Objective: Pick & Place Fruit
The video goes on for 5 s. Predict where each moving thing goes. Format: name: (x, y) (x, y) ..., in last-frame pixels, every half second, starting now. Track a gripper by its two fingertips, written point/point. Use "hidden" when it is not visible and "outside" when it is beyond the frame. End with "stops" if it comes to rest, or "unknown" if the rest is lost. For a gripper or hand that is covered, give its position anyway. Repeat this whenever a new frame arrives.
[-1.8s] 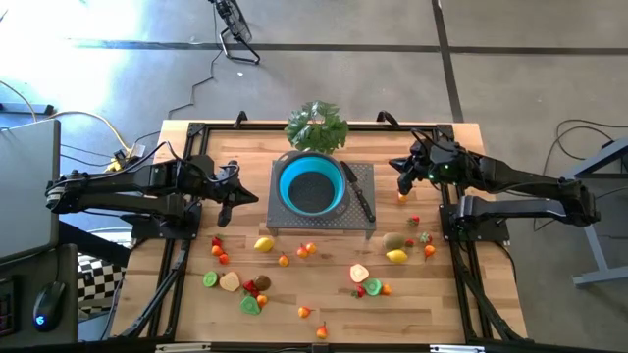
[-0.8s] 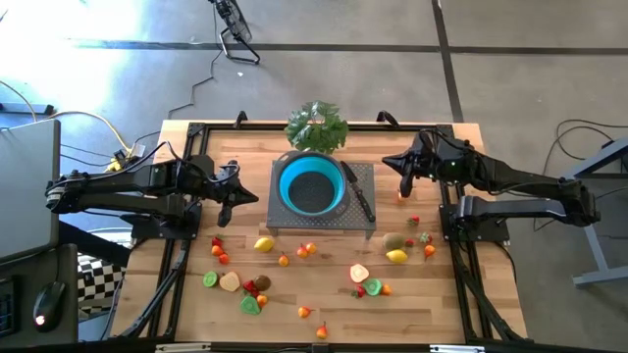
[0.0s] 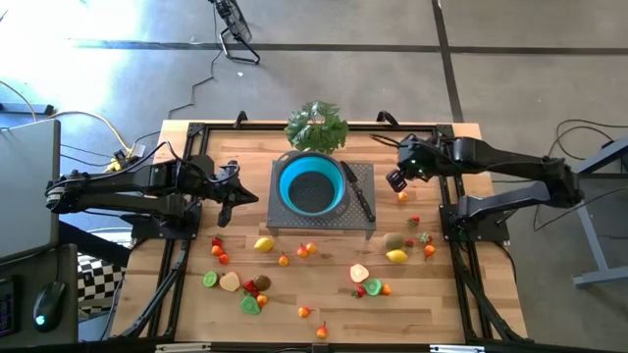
small orange-red pear: (402, 197) hidden hidden hidden hidden hidden hidden hidden hidden hidden (393, 151)
robot's right gripper: (397, 165)/(397, 165) (404, 186)/(405, 184) (401, 187)/(410, 180) (401, 192)/(411, 186) (398, 195)/(408, 191) (397, 197)/(407, 193) (396, 197)/(407, 193) (398, 196)/(405, 194) (398, 195)/(404, 193) (392, 178)/(398, 176) (388, 150)/(392, 148)

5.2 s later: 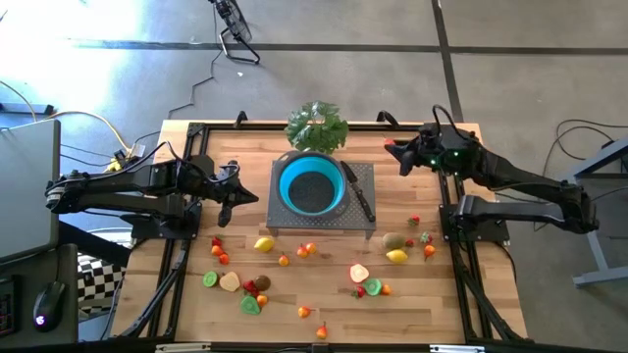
small orange-red pear: (390, 144) (365, 153) (352, 161) (350, 159) (322, 166) (313, 182) (313, 191) stops
robot's right gripper: (384, 145)/(388, 142) (360, 155)/(362, 151) (350, 163)/(351, 158) (346, 162)/(348, 157) (318, 171)/(320, 165) (313, 186)/(316, 180) (313, 188)/(317, 175) (342, 175)/(343, 169) (378, 178)/(379, 177) (390, 193)/(390, 193) (395, 221)/(395, 221)

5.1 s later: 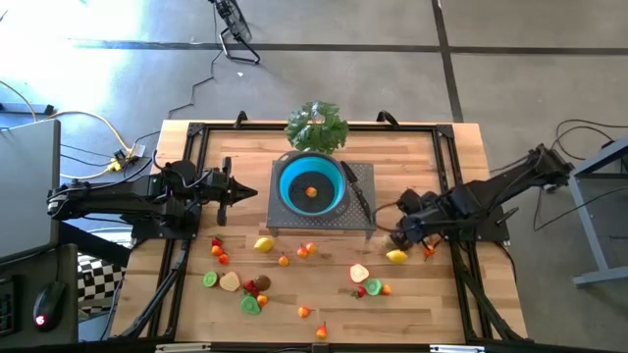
yellow lemon: (396, 256) (396, 256) hidden hidden hidden (402, 272) (415, 287) (429, 293) (443, 294) stops
robot's right gripper: (397, 227)/(397, 227) (396, 236)/(397, 234) (392, 251)/(398, 234) (393, 250)/(399, 234) (390, 248)/(397, 234) (387, 252)/(394, 238) (392, 259)/(399, 246) (391, 258)/(399, 246) (391, 258)/(398, 247) (388, 261)/(394, 251) (371, 263)/(373, 254)

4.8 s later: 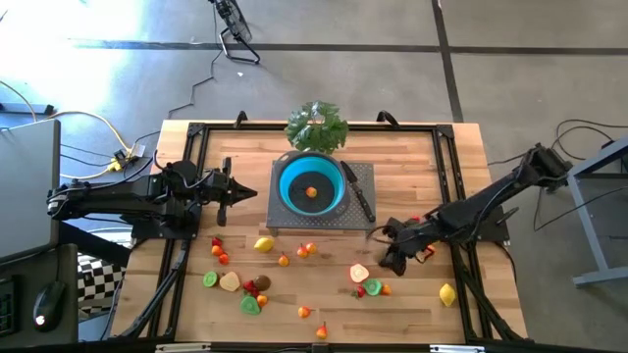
small orange-red pear: (311, 192) (311, 192) (311, 192) (311, 192) (311, 192) (306, 192) (300, 191) (293, 190) stops
large brown kiwi: hidden (366, 242) (360, 197) (339, 182) (317, 168) (313, 172) (313, 180) (313, 189) stops
robot's right gripper: (379, 265)/(383, 257) (364, 250)/(363, 240) (356, 203)/(360, 191) (335, 184)/(341, 171) (314, 171)/(321, 158) (308, 183)/(312, 171) (314, 193)/(318, 179) (315, 192)/(318, 175) (340, 191)/(341, 182) (372, 208)/(373, 206) (390, 220)/(390, 219)

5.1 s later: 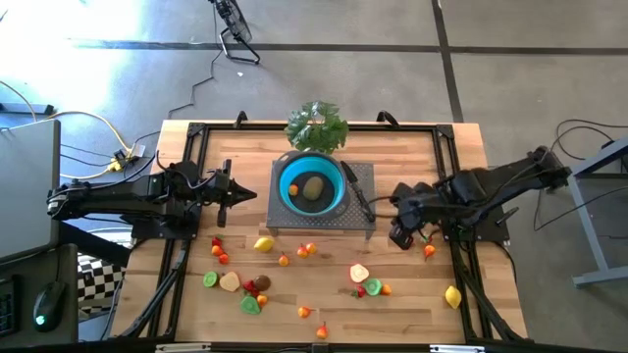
robot's right gripper: (392, 223)/(392, 223) (406, 236)/(406, 236) (408, 225)/(408, 225) (411, 210)/(411, 210) (410, 206)/(410, 205) (405, 204)/(405, 204) (406, 205)/(406, 205) (409, 221)/(409, 220) (407, 223)/(405, 218) (408, 226)/(404, 216) (410, 229)/(406, 220)

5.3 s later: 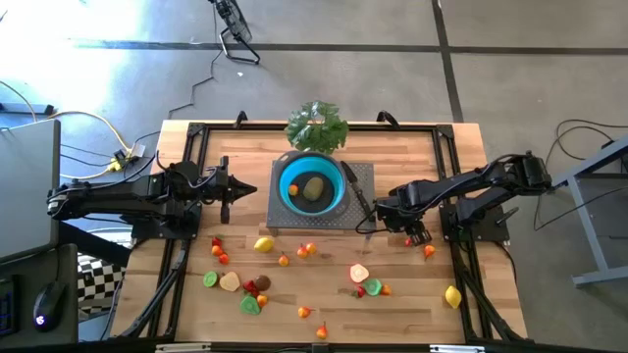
robot's right gripper: (409, 226)/(405, 217) (408, 227)/(404, 219) (408, 229)/(404, 220) (409, 226)/(407, 220) (409, 221)/(409, 221) (403, 218)/(403, 218) (408, 217)/(408, 217) (393, 209)/(393, 209) (366, 190)/(366, 190) (337, 175)/(337, 174) (322, 161)/(322, 161)

